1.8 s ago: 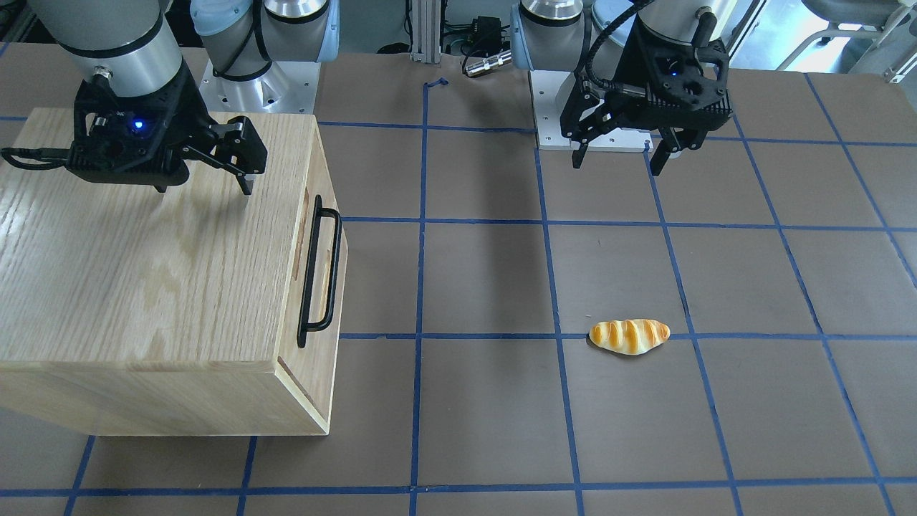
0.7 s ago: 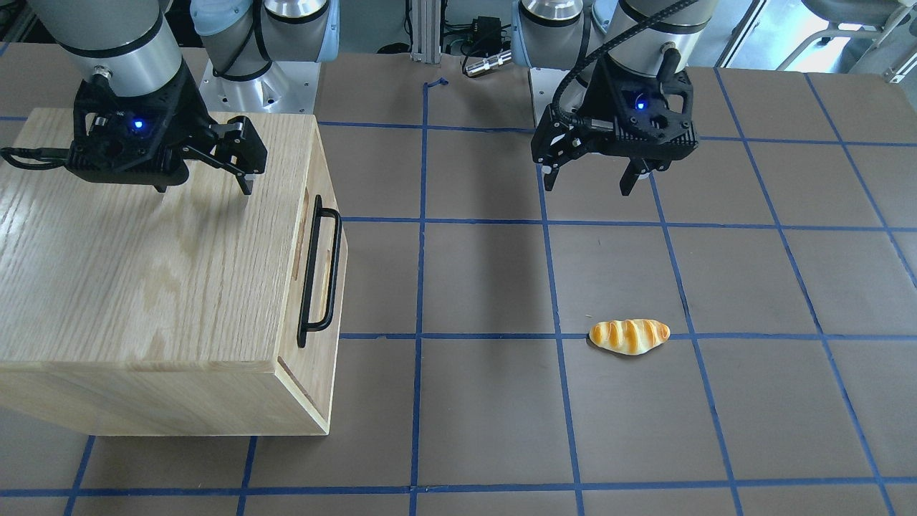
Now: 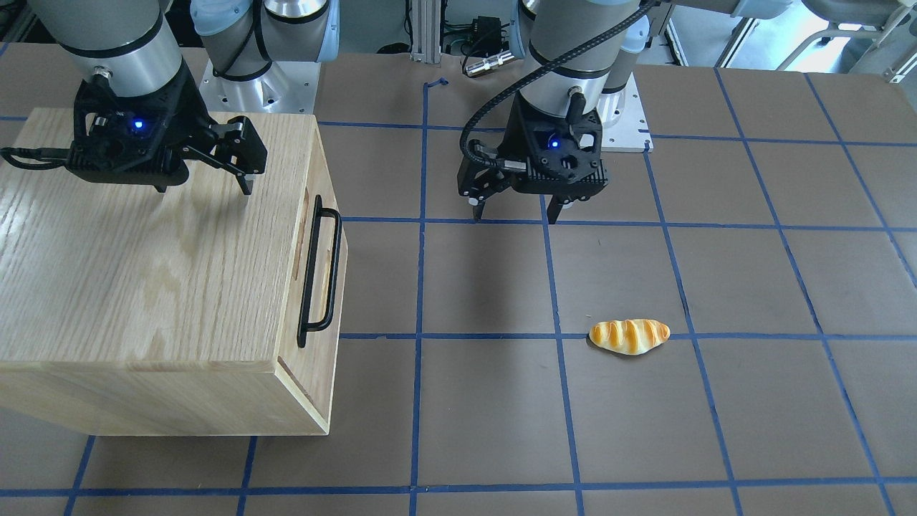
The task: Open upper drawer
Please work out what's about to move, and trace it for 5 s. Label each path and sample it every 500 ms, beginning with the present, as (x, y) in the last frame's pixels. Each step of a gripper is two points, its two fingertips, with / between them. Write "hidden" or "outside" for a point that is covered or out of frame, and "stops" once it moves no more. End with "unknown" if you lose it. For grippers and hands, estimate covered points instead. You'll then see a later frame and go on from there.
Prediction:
wooden upper drawer with black handle: (234, 267) (234, 267) (233, 267) (233, 267) (232, 267) (233, 267) (233, 267) (245, 267) (269, 267) (294, 267) (327, 267)
robot's left gripper: (550, 217)/(482, 215) (466, 240)/(401, 238) (413, 255)/(348, 256) (387, 263)/(322, 262) (385, 267)/(320, 264) (391, 268)/(325, 259) (394, 273)/(329, 263) (402, 278)/(338, 268) (431, 288)/(368, 278) (456, 298)/(394, 287) (489, 298)/(427, 286)

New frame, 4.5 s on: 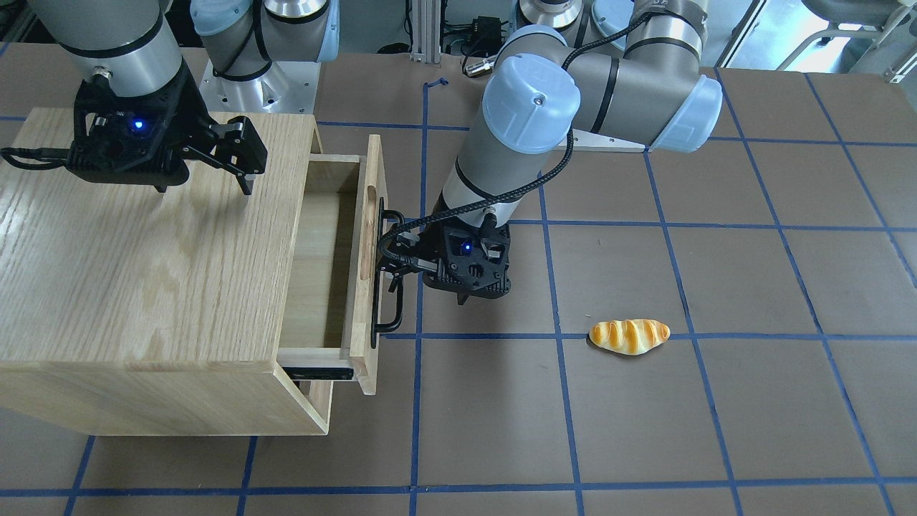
wooden upper drawer with black handle: (294, 267) (327, 267) (348, 267) (366, 267) (377, 267) (388, 267) stops
robot's left gripper: (456, 298)/(394, 287) (489, 298)/(427, 286) (517, 297)/(456, 285) (527, 296)/(466, 283) (546, 290)/(486, 276) (562, 279)/(501, 266) (615, 229)/(551, 217) (665, 179)/(595, 173) (666, 166)/(596, 160) (675, 160)/(604, 155) (678, 157)/(606, 153)

